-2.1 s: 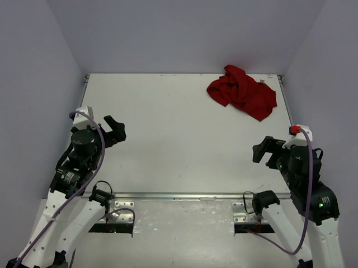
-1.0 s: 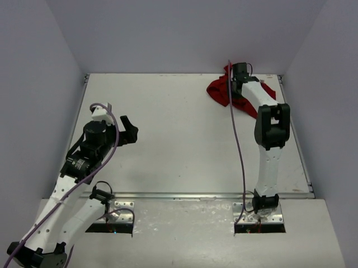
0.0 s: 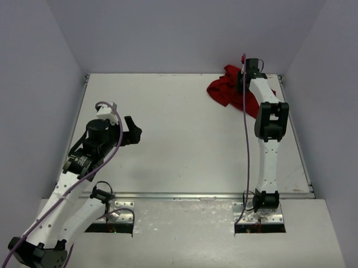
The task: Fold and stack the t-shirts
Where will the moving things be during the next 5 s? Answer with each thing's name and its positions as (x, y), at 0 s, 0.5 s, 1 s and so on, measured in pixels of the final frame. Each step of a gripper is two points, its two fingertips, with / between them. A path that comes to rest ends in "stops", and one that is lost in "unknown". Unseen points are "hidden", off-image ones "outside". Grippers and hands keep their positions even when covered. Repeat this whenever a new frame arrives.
red t-shirt: (243, 93) (229, 104) (183, 142) (200, 140) (200, 140) (199, 142) (196, 145) (194, 149) stops
left gripper: (127, 117)/(140, 130) (127, 116)/(142, 129) (130, 115)/(147, 130) (156, 136)/(169, 153) (190, 141)/(208, 157) (191, 132)/(213, 146) (179, 129)/(194, 139) (168, 131)/(178, 140) (181, 155)/(194, 172) (195, 154)/(212, 169) (192, 151)/(209, 164)
right gripper: (238, 91)/(241, 92) (230, 97)/(232, 98) (198, 117)/(201, 118) (214, 126)/(225, 125) (231, 133)/(243, 134) (230, 141)/(243, 143) (216, 156)/(230, 157) (205, 170)/(220, 171) (213, 168)/(227, 169) (217, 167)/(231, 169) (217, 168)/(231, 169)

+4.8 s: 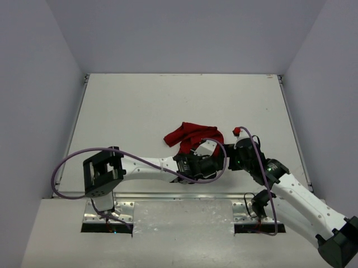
left gripper: (197, 154)/(215, 167) (187, 148)/(201, 160) (182, 144)/(188, 150) (179, 141)/(181, 144) (169, 133)/(170, 135) (156, 144)/(158, 146) (151, 147)/(152, 149) stops
right gripper: (217, 167)/(231, 169) (217, 169)/(230, 169) (204, 177)/(217, 175) (200, 174)/(206, 174) (226, 151)/(227, 153) (232, 130)/(241, 131) (231, 153)/(243, 155) (236, 156)/(247, 159) (239, 157)/(248, 160) (241, 158)/(246, 161) (244, 158)/(246, 160)

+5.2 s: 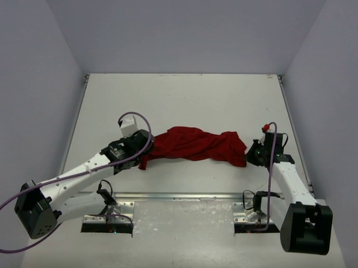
red t-shirt: (195, 145) (194, 145) (193, 145) (194, 145) (193, 145) (195, 142) (210, 126) (200, 129) (183, 124) (177, 123) (177, 123)
left gripper: (151, 145)/(152, 147) (149, 139)/(150, 142) (148, 136)/(149, 138) (148, 141)/(150, 143) (149, 142)/(150, 144) (145, 134)/(146, 136) (130, 100)/(131, 102) (141, 105)/(143, 108) (133, 108)/(142, 102) (116, 145)/(134, 130) (116, 151)/(130, 139)
right gripper: (246, 157)/(247, 159) (244, 148)/(249, 151) (240, 148)/(251, 153) (235, 153)/(244, 157) (236, 153)/(239, 154) (245, 136)/(247, 138) (275, 84)/(276, 87) (238, 74)/(239, 75) (221, 101)/(234, 103) (216, 138)/(233, 141) (215, 154)/(232, 156)

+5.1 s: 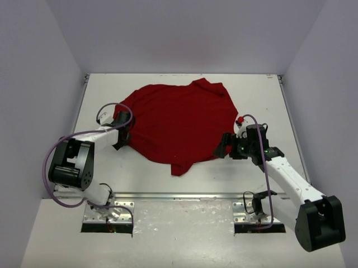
red t-shirt: (177, 123) (176, 123) (175, 123) (176, 122) (179, 118) (183, 115) (183, 123) (183, 123) (184, 125) (177, 122) (175, 119)
left gripper: (117, 149)/(129, 138) (118, 141)/(121, 139) (116, 115)/(117, 117) (119, 110)/(119, 112) (119, 112)/(120, 114) (120, 117)/(120, 119) (119, 127)/(119, 129) stops
right gripper: (215, 155)/(232, 157) (214, 155)/(230, 157) (208, 160)/(222, 161) (182, 171)/(190, 171) (185, 152)/(188, 153) (197, 130)/(200, 131) (206, 158)/(217, 155) (212, 146)/(221, 149) (226, 143)/(228, 145) (202, 128)/(211, 127) (197, 118)/(207, 117)

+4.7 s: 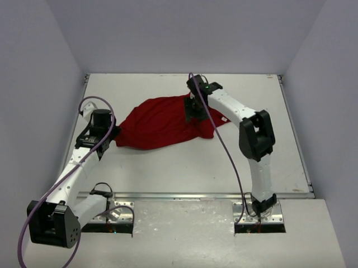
red t-shirt: (174, 119) (175, 119) (177, 118) (177, 118) (178, 119) (183, 124) (186, 130) stops
left gripper: (120, 129)/(120, 131) (119, 129)/(120, 132) (119, 130)/(120, 132) (120, 130)/(120, 132) (120, 130)/(121, 132) (122, 133)/(123, 135) (126, 142)/(130, 136) (120, 157)/(129, 144) (117, 166)/(129, 149) (122, 157)/(128, 149) (125, 149)/(127, 147)
right gripper: (187, 121)/(200, 119) (202, 117)/(211, 116) (215, 113)/(220, 113) (216, 113)/(220, 113) (220, 116)/(222, 116) (239, 132)/(240, 134) (247, 152)/(248, 154) (246, 150)/(247, 153) (245, 148)/(247, 151) stops

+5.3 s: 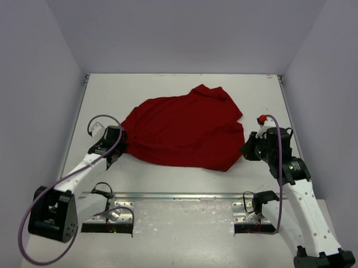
red t-shirt: (185, 130) (184, 127) (188, 116) (194, 130) (187, 142) (185, 137) (192, 126) (198, 115) (202, 129) (194, 153) (190, 140)
left gripper: (125, 143)/(126, 146) (119, 127)/(120, 129) (77, 68)/(79, 71) (63, 50)/(65, 52) (103, 63)/(105, 65) (108, 71)/(109, 73) (77, 73)/(79, 75) (47, 75)/(50, 77) (58, 84)/(60, 87) (120, 92)/(120, 94) (121, 93)/(121, 96)
right gripper: (241, 149)/(242, 151) (243, 140)/(244, 142) (297, 99)/(299, 102) (332, 70)/(334, 72) (283, 58)/(285, 60) (267, 63)/(268, 65) (297, 72)/(299, 74) (327, 82)/(330, 83) (315, 78)/(318, 79) (240, 46)/(243, 46) (248, 56)/(251, 55)

